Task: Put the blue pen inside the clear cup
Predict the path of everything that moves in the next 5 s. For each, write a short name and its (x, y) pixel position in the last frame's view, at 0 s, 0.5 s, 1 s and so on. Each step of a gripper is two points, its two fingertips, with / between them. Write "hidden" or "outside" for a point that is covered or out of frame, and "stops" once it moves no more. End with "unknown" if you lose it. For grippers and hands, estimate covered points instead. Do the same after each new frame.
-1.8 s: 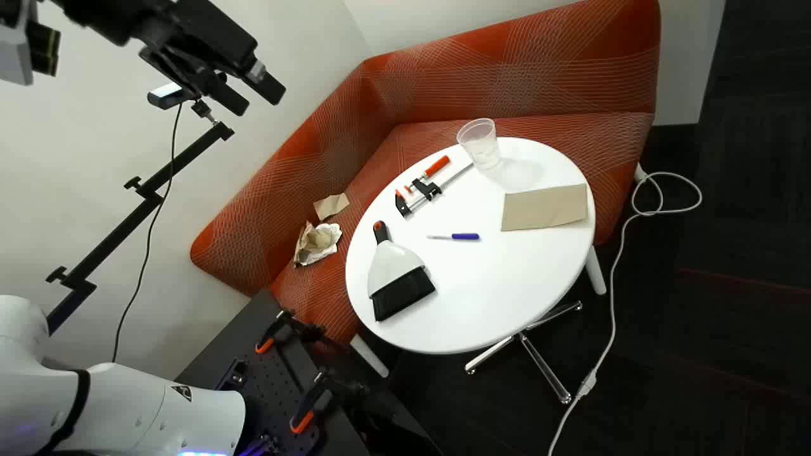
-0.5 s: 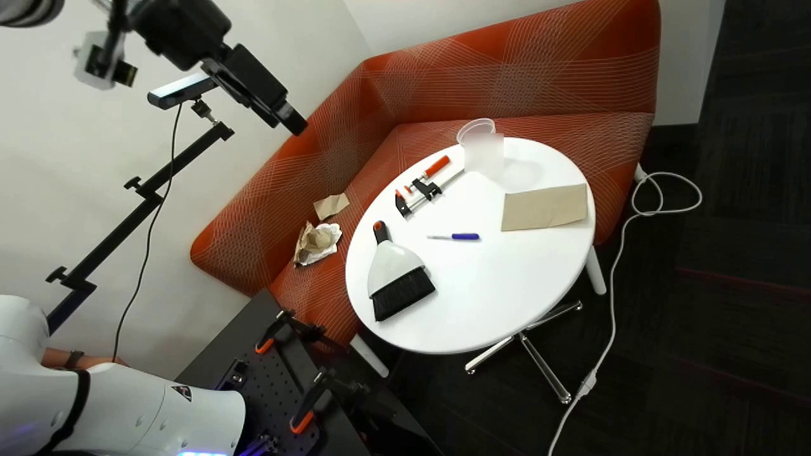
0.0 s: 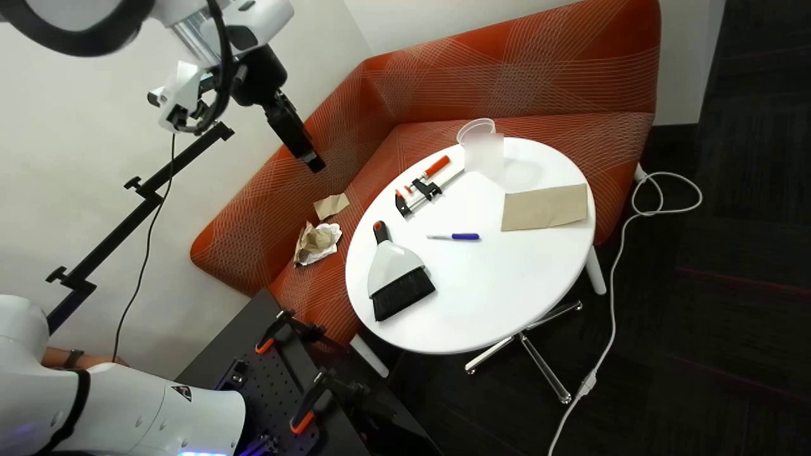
gripper: (322, 167)/(308, 143) (325, 174)/(318, 142) (334, 181)/(336, 144) (369, 197)/(378, 160) (395, 221)/(406, 187) (405, 232)/(417, 199) (412, 234)/(424, 202) (439, 239)/(450, 206) (456, 242)/(465, 210) (462, 245)/(471, 214) (468, 248)/(475, 223)

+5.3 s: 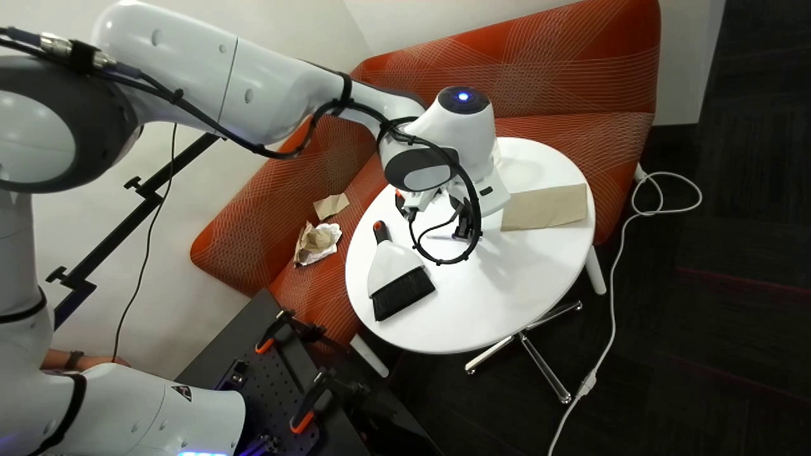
blue and white pen: (456, 236) (456, 215) (455, 194) (458, 147) (456, 123) (456, 113) (459, 102) (470, 96) (478, 99) (482, 109) (484, 131)
gripper: (471, 242)/(474, 229) (472, 238)/(474, 232) (475, 201)/(476, 195) (479, 145)/(479, 137) (470, 100)/(469, 93) (470, 103)/(468, 96) (471, 86)/(469, 79) (481, 77)/(477, 71) (487, 82)/(483, 76) (491, 91)/(487, 86) (491, 101)/(486, 95)

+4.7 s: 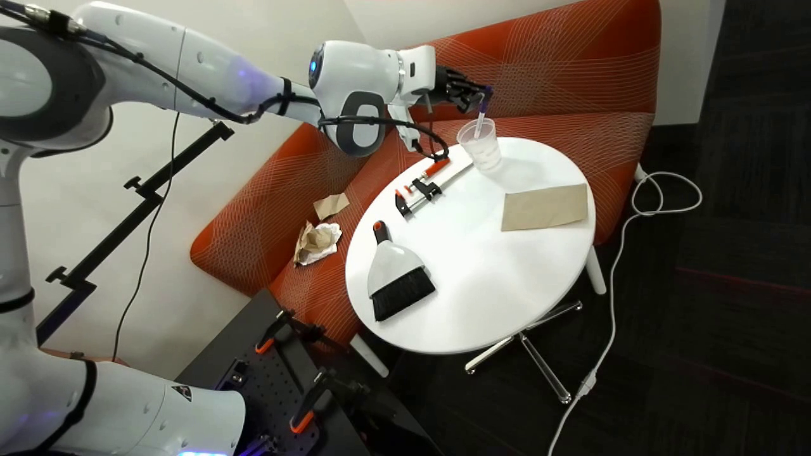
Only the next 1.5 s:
blue and white pen: (483, 114) (485, 140) stops
gripper: (491, 95)/(487, 91) (492, 103)/(483, 93) (493, 96)/(474, 74) (490, 68)/(469, 42)

